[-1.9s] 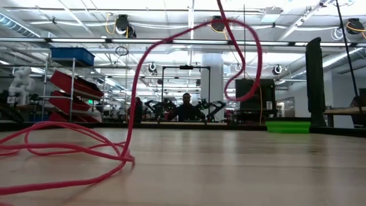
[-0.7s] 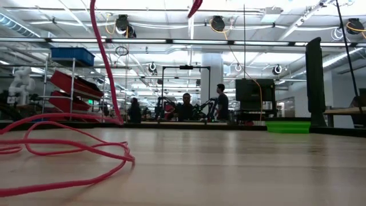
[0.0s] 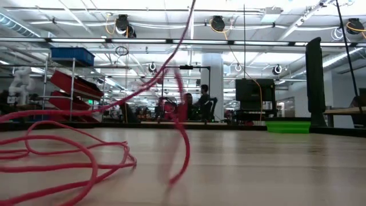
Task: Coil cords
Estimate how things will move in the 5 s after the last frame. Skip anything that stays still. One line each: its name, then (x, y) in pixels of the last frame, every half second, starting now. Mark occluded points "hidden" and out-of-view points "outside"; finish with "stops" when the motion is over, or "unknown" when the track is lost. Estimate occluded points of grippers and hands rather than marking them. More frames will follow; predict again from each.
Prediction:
red cord: (90, 144) (90, 143) (93, 140) (93, 140) (93, 140) (90, 140) (87, 139) (83, 138) (84, 140) (85, 141) (82, 134)

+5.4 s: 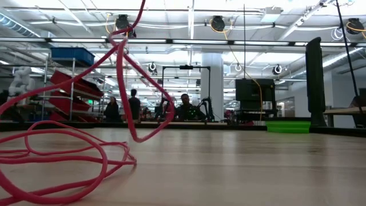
red cord: (80, 129) (79, 142) (77, 144) (84, 133) (96, 129) (106, 130) (109, 130) (104, 131) (102, 131) (101, 130) (100, 128)

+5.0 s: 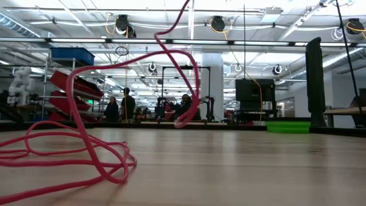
red cord: (100, 128) (103, 126) (102, 135) (103, 132) (98, 129) (90, 125) (85, 128) (83, 136) (81, 132) (81, 129) (85, 126)

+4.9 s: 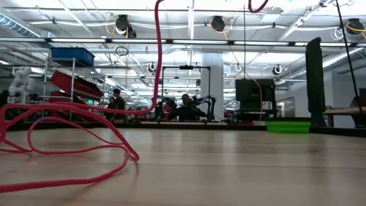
red cord: (85, 126) (85, 126) (85, 126) (85, 126) (90, 119) (91, 117) (94, 114) (98, 112) (95, 113) (89, 124) (104, 119)

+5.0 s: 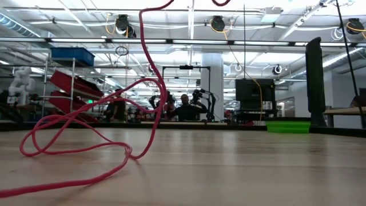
red cord: (104, 119) (112, 119) (119, 119) (121, 119) (121, 122) (119, 125) (115, 133) (115, 134) (116, 134) stops

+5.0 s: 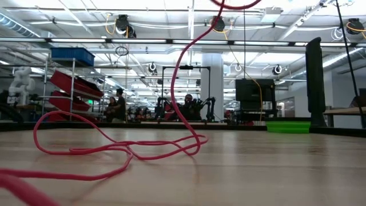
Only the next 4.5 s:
red cord: (118, 133) (119, 131) (118, 129) (115, 129) (107, 129) (102, 131) (101, 133) (101, 134) (101, 138) (113, 129)

